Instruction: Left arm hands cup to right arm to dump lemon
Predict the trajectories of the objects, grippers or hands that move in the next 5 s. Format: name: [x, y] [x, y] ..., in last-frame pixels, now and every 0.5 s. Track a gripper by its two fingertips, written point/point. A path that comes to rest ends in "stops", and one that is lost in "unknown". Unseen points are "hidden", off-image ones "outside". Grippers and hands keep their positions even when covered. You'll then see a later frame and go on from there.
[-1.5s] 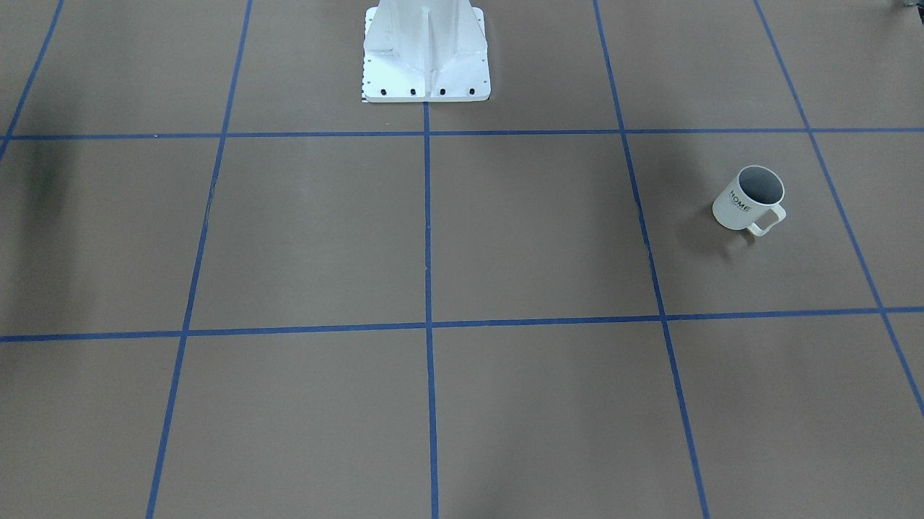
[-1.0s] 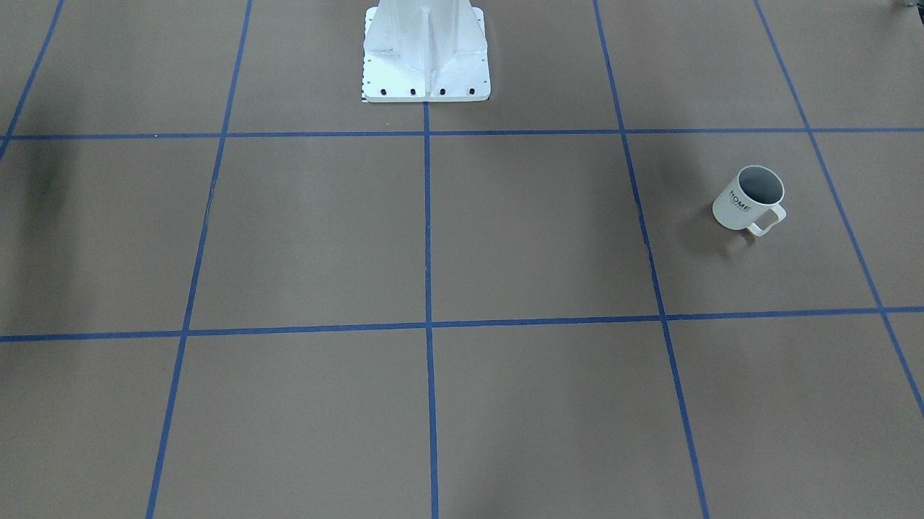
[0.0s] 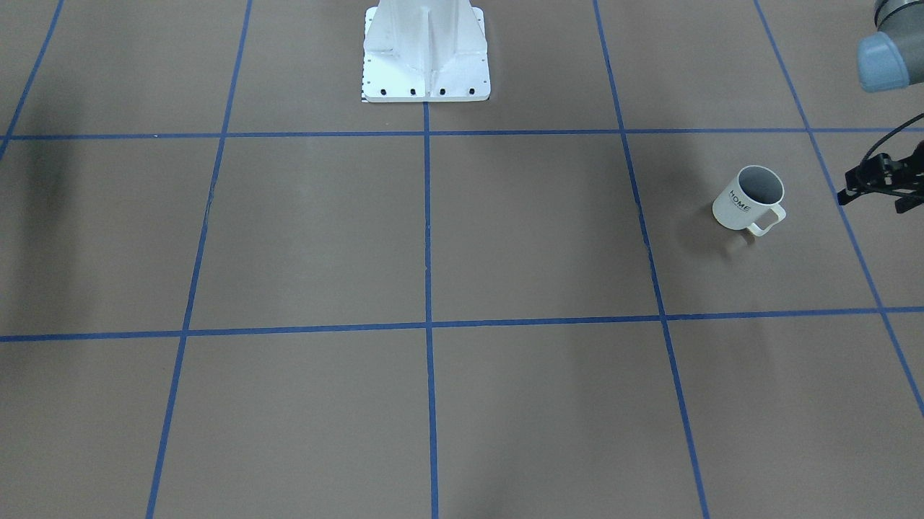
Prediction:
white mug: [749, 200] [749, 200] [749, 200] [746, 200] [731, 195] [716, 191] [693, 189] [616, 199] [539, 209] [464, 220] [443, 231]
yellow-green lemon: hidden hidden hidden hidden hidden hidden hidden hidden hidden [461, 223] [440, 236]
robot's left gripper: [870, 193]/[819, 186] [832, 183]/[783, 178] [808, 183]/[761, 178] [797, 186]/[757, 181] [783, 192]/[759, 189] [763, 190]/[761, 189] [722, 179]/[720, 179] [613, 170]/[611, 170] [514, 186]/[512, 186] [479, 207]/[477, 208] [458, 217]/[456, 218]
robot's right gripper: outside outside outside outside outside outside outside [76, 262]/[17, 278] [187, 246]/[136, 268] [311, 205]/[260, 234] [407, 154]/[355, 187]

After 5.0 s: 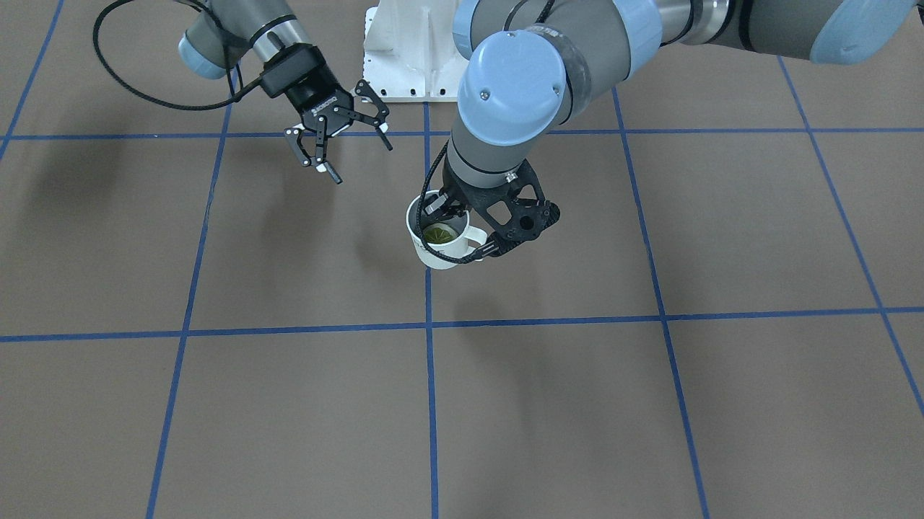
white mug: [442, 232] [428, 222] [415, 213] [405, 204] [396, 194] [389, 185] [383, 177] [378, 169] [374, 164] [370, 159] [360, 159]
yellow-green lemon: [439, 236] [425, 227] [412, 218] [402, 209] [392, 199] [384, 190] [379, 181] [374, 172] [370, 167] [367, 163] [357, 163]
robot's left gripper: [458, 217]/[456, 218] [445, 210]/[443, 211] [429, 198]/[427, 199] [422, 191]/[420, 192] [408, 176]/[406, 177] [402, 168]/[400, 170] [397, 163]/[395, 164] [391, 155]/[389, 156] [385, 145]/[382, 146] stops
robot's right gripper: [410, 152]/[358, 185] [422, 150]/[368, 180] [427, 155]/[370, 182] [425, 158]/[366, 183] [423, 164]/[364, 188] [418, 166]/[359, 189] [414, 170]/[353, 191] [412, 172]/[351, 193] [410, 175]/[349, 195] stops

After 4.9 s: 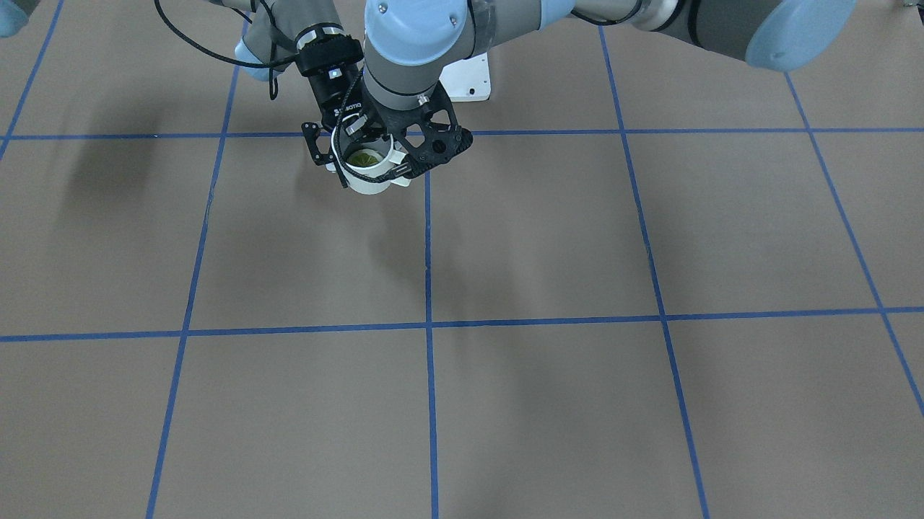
white mug: [367, 156] [332, 172] [297, 188] [215, 196] [83, 197] hidden hidden hidden hidden hidden hidden
yellow-green lemon: [364, 160] [330, 177] [296, 193] [279, 202] hidden hidden hidden hidden hidden hidden hidden
robot's left gripper: [380, 141]/[378, 142] [393, 125]/[358, 140] [426, 128]/[366, 155] [438, 142]/[380, 170] stops
robot's right gripper: [406, 179]/[352, 197] [405, 181]/[351, 198] [364, 205]/[307, 219] [237, 240]/[178, 252] [70, 220]/[21, 237] outside outside outside outside outside outside

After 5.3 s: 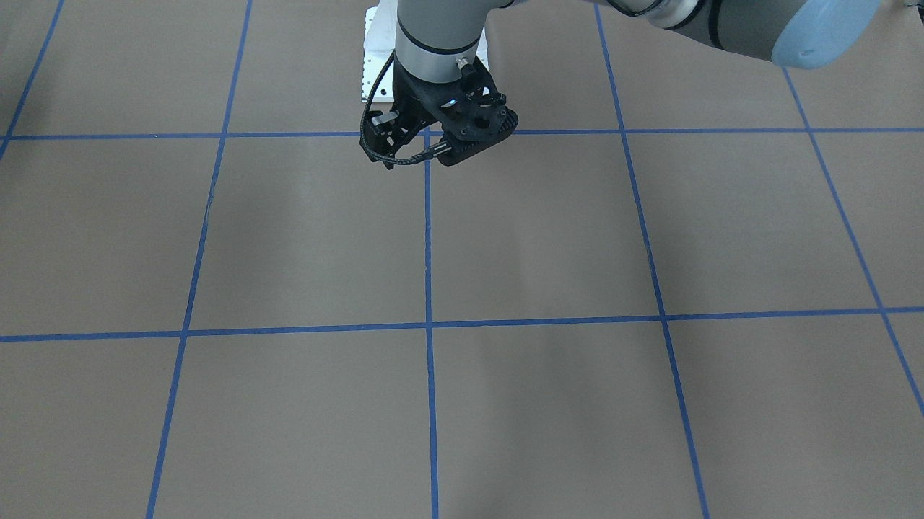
white mug: hidden hidden hidden hidden hidden hidden hidden [52, 275] [148, 260] [281, 240] [347, 221]
robot's left gripper: [441, 143]/[384, 172] [447, 141]/[390, 171] [447, 140]/[391, 169] [450, 127]/[394, 156] [449, 127]/[393, 155] [449, 126]/[393, 154] [446, 119]/[388, 144] [451, 124]/[391, 147] [463, 134]/[402, 159] [475, 154]/[416, 178] [481, 157]/[422, 183]
robot's right gripper: outside outside outside outside outside outside outside outside/[12, 306] [209, 309]/[173, 319] [335, 276]/[281, 283] [396, 249]/[339, 256]

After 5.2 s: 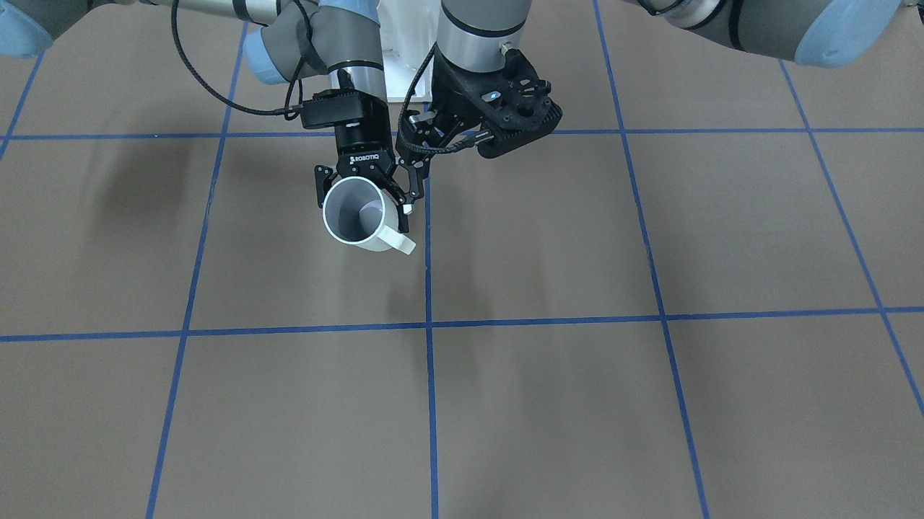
white mug: [364, 215] [387, 210] [389, 207] [388, 205] [388, 204] [388, 203] [387, 201] [388, 196] [384, 195] [382, 193] [394, 188]
robot's left gripper: [478, 156]/[419, 182] [450, 159]/[394, 191] [430, 157]/[380, 186] [425, 162]/[384, 186] [422, 164]/[385, 185] [417, 167]/[388, 184] [411, 170]/[392, 181] [404, 173]/[397, 177] [401, 173]/[398, 174] [400, 170]/[397, 172] [409, 165]/[406, 166]
robot's right gripper: [408, 248]/[350, 254] [428, 245]/[369, 246] [426, 242]/[366, 241] [426, 239]/[365, 239] [425, 239]/[365, 239] [425, 237]/[365, 238] [424, 236]/[364, 236] [429, 228]/[369, 229] [430, 221]/[363, 223] [421, 224]/[354, 225] [401, 234]/[336, 234]

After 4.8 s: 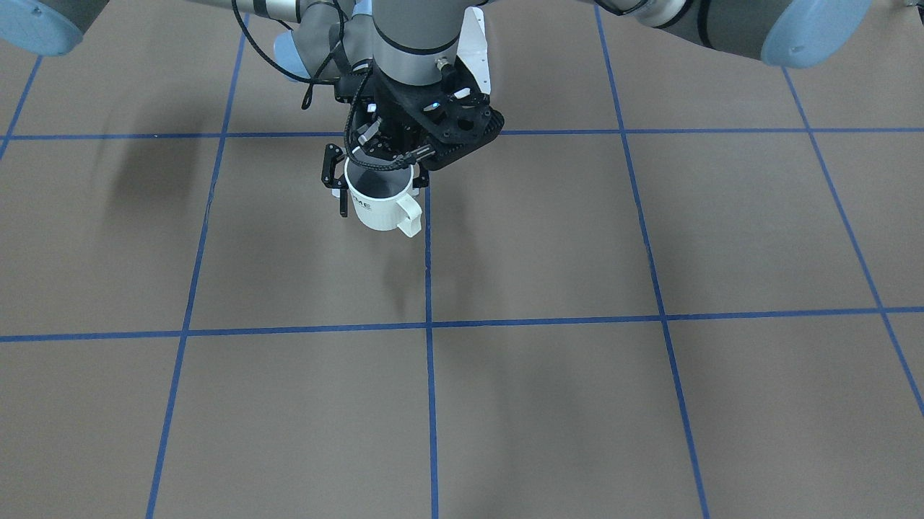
white mug: [381, 192] [408, 184] [519, 190] [641, 198] [725, 205] [740, 210] [756, 214] [760, 219] [762, 223] stops
robot's left gripper: [402, 170]/[399, 171] [450, 162]/[447, 164] [597, 181]/[595, 182] [707, 194]/[704, 194] [772, 200]/[769, 199] [812, 215]/[809, 215] [792, 210]/[789, 210] [790, 216]/[788, 215] [792, 221]/[788, 220] [859, 227]/[813, 219] outside/[899, 216]
robot's right gripper: [413, 228]/[347, 229] [390, 242]/[326, 242] [373, 266]/[309, 274] [300, 308]/[234, 322] [186, 322]/[112, 342] [18, 279]/outside outside outside outside outside outside

